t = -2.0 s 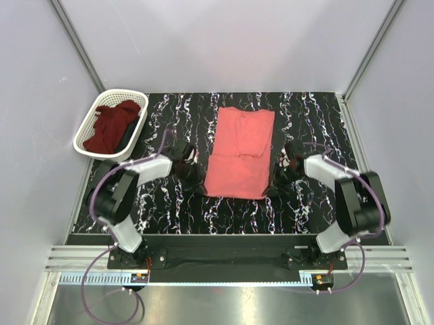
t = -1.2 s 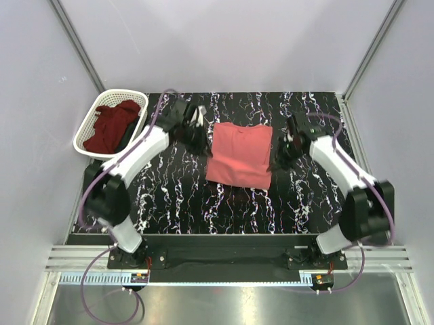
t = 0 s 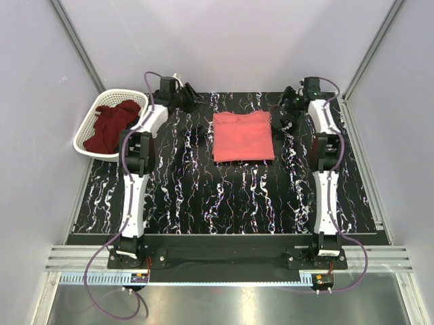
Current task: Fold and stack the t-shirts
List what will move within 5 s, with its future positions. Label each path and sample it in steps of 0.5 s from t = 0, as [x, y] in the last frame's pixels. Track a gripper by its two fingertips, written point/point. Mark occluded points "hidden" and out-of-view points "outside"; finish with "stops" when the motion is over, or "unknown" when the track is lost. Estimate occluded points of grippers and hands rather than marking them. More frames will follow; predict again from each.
coral pink t-shirt: [243, 137] [243, 137] [242, 138] [236, 161] [232, 178] stops
robot's left gripper: [201, 106]/[206, 102] [218, 107]/[226, 105] [220, 141]/[226, 140] [210, 168]/[216, 167] [203, 177]/[215, 176] [195, 161]/[207, 159] [197, 167]/[206, 166] [200, 166]/[206, 165] [201, 164]/[208, 162] [201, 164]/[207, 163] [205, 164]/[205, 164]
robot's right gripper: [270, 109]/[280, 118] [261, 111]/[273, 117] [261, 136]/[273, 141] [255, 168]/[267, 170] [256, 174]/[273, 178] [251, 163]/[262, 165] [252, 164]/[262, 166] [253, 164]/[261, 166] [253, 165]/[261, 166] [253, 166]/[261, 167] [257, 167]/[257, 167]

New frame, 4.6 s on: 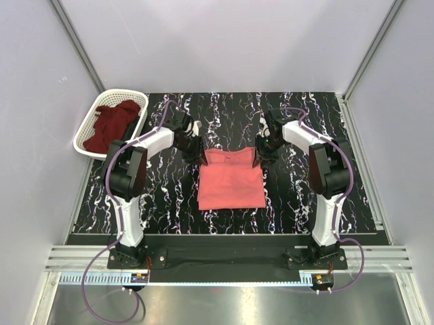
coral pink t-shirt: [231, 179] [231, 179] [232, 178] [230, 172] stops
robot's left gripper: [202, 164]/[207, 163] [204, 162]/[204, 162] [204, 158]/[204, 158] [204, 141]/[204, 141] [197, 137]/[206, 135] [213, 152]/[216, 151] [212, 168]/[215, 167] [206, 185]/[209, 184] [203, 185]/[206, 185] [222, 189]/[224, 187] [213, 154]/[216, 153]
robot's right gripper: [254, 167]/[260, 168] [257, 166]/[257, 166] [260, 161]/[260, 161] [255, 148]/[255, 148] [258, 142]/[268, 144] [249, 145]/[250, 145] [260, 150]/[260, 150] [232, 156]/[233, 156] [238, 193]/[238, 193] [248, 196]/[248, 196] [249, 167]/[250, 168]

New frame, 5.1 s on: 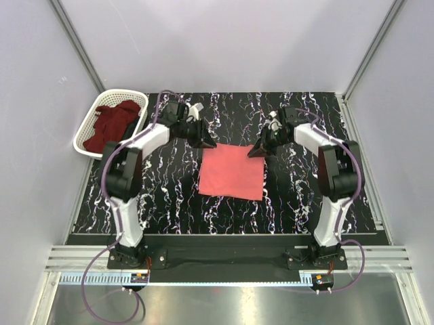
coral pink t-shirt: [232, 171] [235, 167] [235, 167] [235, 167] [236, 166] [251, 157] [288, 134] [310, 121] [314, 117] stops
robot's left gripper: [214, 147]/[217, 146] [212, 146]/[216, 144] [201, 167]/[206, 166] [186, 195]/[190, 194] [183, 194]/[188, 193] [181, 193]/[187, 193] [175, 198]/[181, 199] [176, 196]/[182, 197] [177, 194]/[182, 194] [176, 193]/[181, 193] [174, 192]/[179, 191]
robot's right gripper: [249, 156]/[250, 156] [259, 141]/[263, 145] [264, 154]/[278, 162] [262, 151]/[270, 155] [262, 154]/[264, 155] [279, 141]/[279, 141] [315, 120]/[315, 120] [335, 101]/[335, 101] [338, 103]/[338, 103] [336, 101]/[336, 101] [334, 100]/[343, 103]

